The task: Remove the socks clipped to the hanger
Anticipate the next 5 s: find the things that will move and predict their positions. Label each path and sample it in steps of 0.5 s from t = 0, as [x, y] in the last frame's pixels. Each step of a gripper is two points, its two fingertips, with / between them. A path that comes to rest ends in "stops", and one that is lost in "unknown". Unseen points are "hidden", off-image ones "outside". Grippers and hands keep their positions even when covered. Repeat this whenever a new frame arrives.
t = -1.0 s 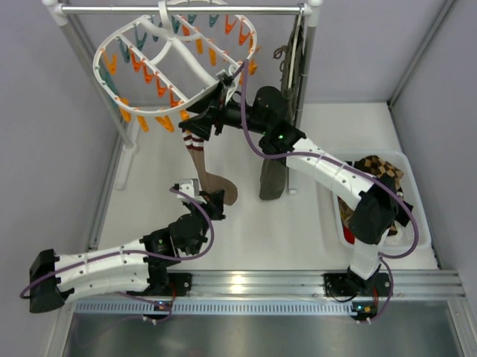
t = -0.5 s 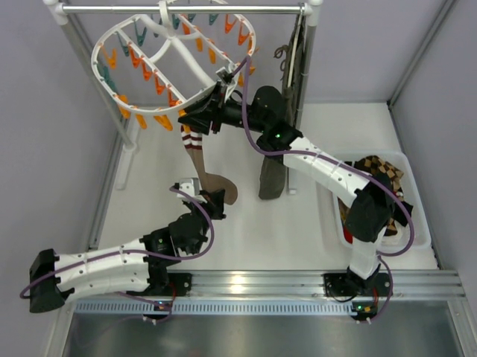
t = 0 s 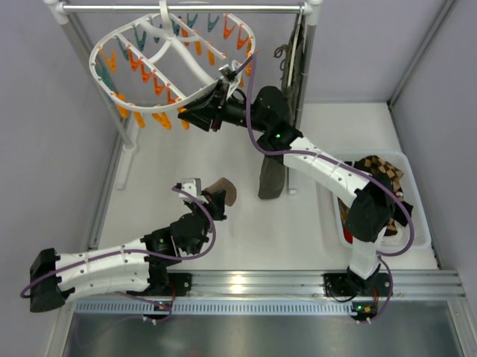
brown sock with striped cuff: [219, 194] [229, 199] [253, 210] [290, 219] [350, 210] [381, 207] hidden hidden [362, 208] stops
robot's left gripper: [224, 190]/[224, 190] [234, 195]/[234, 195] [253, 212]/[253, 212] [299, 225]/[299, 225] [365, 219]/[365, 219] [379, 209]/[379, 209] [373, 217]/[376, 219] [363, 203]/[384, 219] [313, 196]/[337, 211] [228, 199]/[255, 206] [156, 191]/[182, 182]
robot's right gripper: [178, 114]/[180, 109] [185, 137]/[195, 117] [234, 163]/[243, 135] [323, 163]/[352, 148] [417, 166]/[448, 169] [411, 171]/[443, 173] [400, 174]/[432, 174] [401, 176]/[431, 174] [383, 166]/[418, 166] [335, 162]/[371, 159] [345, 172]/[378, 176]

